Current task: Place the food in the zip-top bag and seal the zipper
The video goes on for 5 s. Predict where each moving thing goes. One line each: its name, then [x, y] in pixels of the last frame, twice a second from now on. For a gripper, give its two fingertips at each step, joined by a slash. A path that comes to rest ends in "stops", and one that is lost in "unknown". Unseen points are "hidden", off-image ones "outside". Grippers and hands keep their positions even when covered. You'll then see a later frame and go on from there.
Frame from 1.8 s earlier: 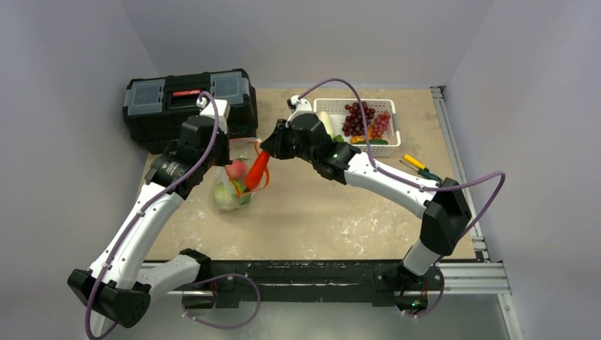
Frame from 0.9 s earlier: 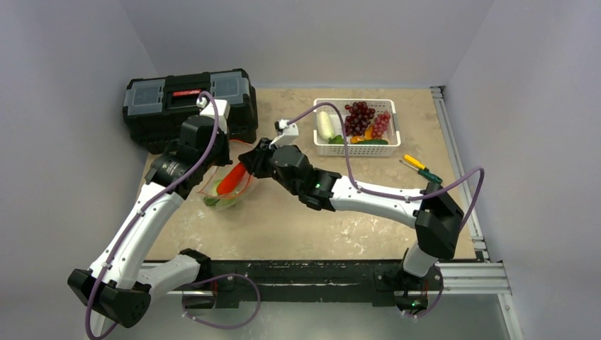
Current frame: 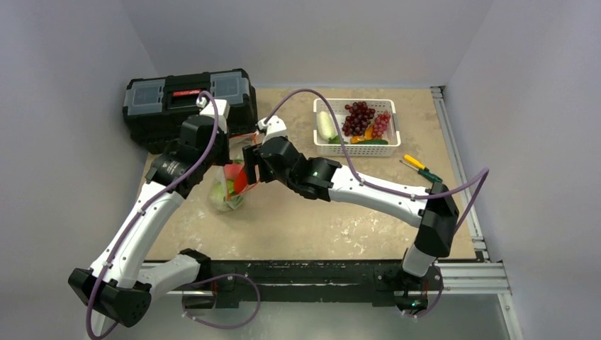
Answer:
clear zip-top bag with orange zipper: [234, 174] [236, 173] [245, 164] [240, 162] stops
orange carrot: [243, 173] [244, 167] [257, 159] [248, 157] [240, 159] [245, 157] [249, 160] [247, 159] stops
green cabbage: [223, 196] [223, 196] [249, 191] [242, 190] [229, 192] [237, 190] [242, 194] stops
pink peach: [232, 173] [232, 173] [250, 165] [239, 162] [227, 163] [237, 164] [243, 167] [240, 167] stops
robot's left gripper: [227, 148]/[228, 149] [228, 149]/[228, 149] [226, 148]/[226, 148] [207, 146]/[207, 146] [220, 148]/[221, 148] stops
robot's right gripper: [246, 167]/[268, 160] [258, 162]/[272, 158] [254, 164]/[256, 163] [255, 153]/[256, 153] [255, 160]/[256, 160] [254, 154]/[255, 154] [257, 157]/[264, 154] [257, 158]/[273, 151] [315, 129]/[335, 128] [317, 114]/[337, 111] [323, 139]/[339, 135]

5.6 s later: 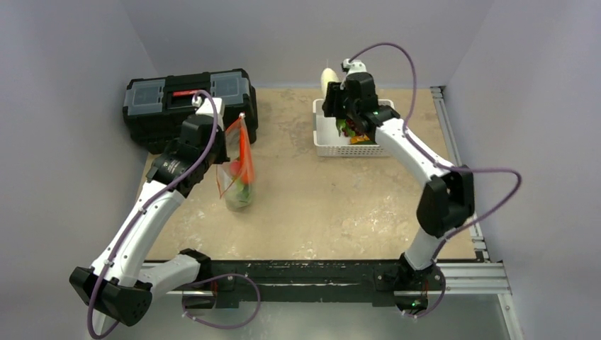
white radish with green leaves: [334, 98] [303, 110] [268, 128] [258, 135] [254, 139] [283, 150] [330, 162] hidden [330, 162] [329, 162] [324, 163]
robot's right gripper: [325, 108]/[339, 107] [268, 145]/[277, 141] [252, 130]/[260, 129] [242, 136]/[250, 135] [238, 141]/[248, 139] [229, 149]/[245, 147] [246, 149]/[259, 146] [302, 146]/[325, 136] [313, 173]/[322, 155] [309, 167]/[316, 150] [314, 161]/[316, 156]

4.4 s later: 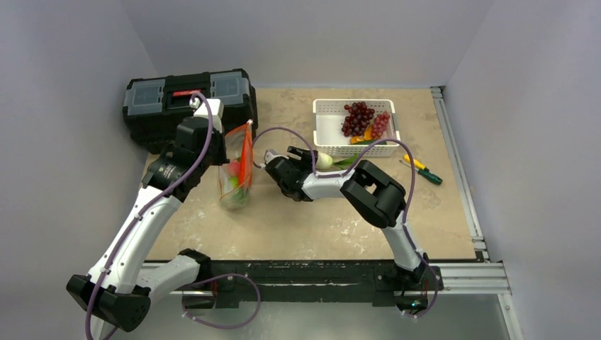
white radish with green leaves: [330, 162] [324, 163] hidden [259, 152] [248, 137] [243, 140] [240, 166] [237, 168] stops
robot's right gripper: [309, 167]/[316, 150] [314, 161]/[316, 156] [299, 152]/[309, 145] [260, 142]/[266, 134] [253, 129]/[257, 120] [246, 127]/[252, 121] [237, 162]/[244, 155] [230, 168]/[240, 163] [228, 171]/[249, 164] [246, 157]/[269, 147] [315, 130]/[339, 133]

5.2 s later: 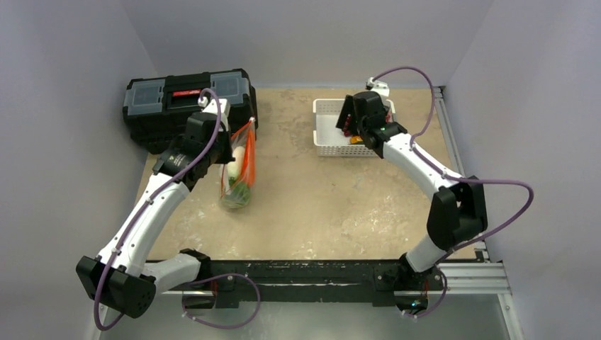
light red grape bunch: [380, 124] hidden hidden [377, 95] [346, 111] [307, 133] [281, 130] [269, 140] [258, 151] [247, 162] [245, 165]
robot's right gripper: [343, 120]/[366, 126] [367, 126]/[387, 130] [378, 126]/[385, 127] [381, 95]/[383, 96] [345, 133]/[347, 134] [309, 130]/[311, 130] [281, 125]/[283, 125] [254, 151]/[256, 150] [248, 147]/[250, 146] [243, 163]/[245, 162] [248, 165]/[250, 164]

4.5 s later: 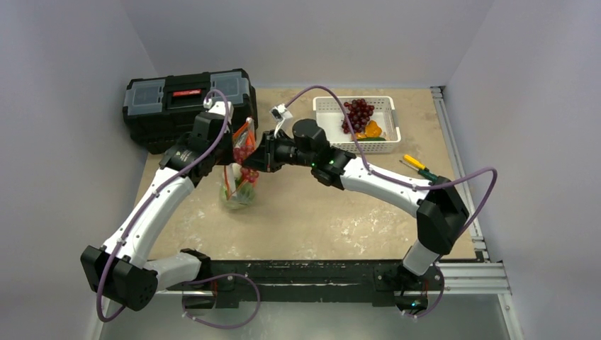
light red grape bunch: [246, 162] [245, 165] [246, 171] [245, 176] [244, 177] [245, 178] [245, 178] [245, 178] [246, 178] stops
robot's right gripper: [243, 163]/[245, 163] [246, 163]/[249, 162] [235, 159]/[237, 159] [231, 175]/[239, 173] [234, 171]/[248, 165] [236, 179]/[244, 176] [238, 158]/[248, 153] [276, 132]/[298, 126] [341, 107]/[368, 116] [344, 110]/[367, 117] [355, 115]/[368, 120]

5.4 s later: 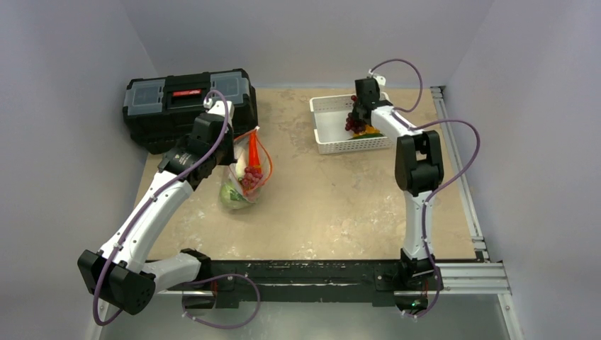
orange carrot: [254, 156] [254, 156] [254, 156] [254, 156] [254, 156] [250, 158] [243, 159] [242, 160] [248, 164] stops
white radish with green leaves: [240, 169] [240, 169] [240, 169] [240, 169] [240, 169] [236, 170] [228, 172] [227, 174] [232, 175] hidden hidden
dark purple grape bunch: [359, 115] [339, 118] [312, 129] [272, 157] [265, 174] [259, 174] [249, 169] [248, 165] [254, 175] [255, 179] [255, 180]
robot's left gripper: [230, 151]/[231, 151] [230, 151]/[230, 151] [230, 151]/[230, 151] [230, 151]/[230, 151] [230, 151]/[230, 151] [230, 152]/[230, 152] [230, 152]/[230, 152] [231, 152]/[232, 152] [248, 156]/[248, 156] [251, 158]/[252, 158] [243, 155]/[244, 155]
robot's right gripper: [359, 114]/[362, 115] [352, 91]/[357, 93] [313, 129]/[315, 130] [269, 157]/[271, 157] [264, 171]/[263, 170] [258, 172]/[257, 171] [249, 157]/[251, 158] [238, 158]/[241, 158] [257, 166]/[260, 165] [243, 169]/[247, 168] [243, 179]/[256, 174]

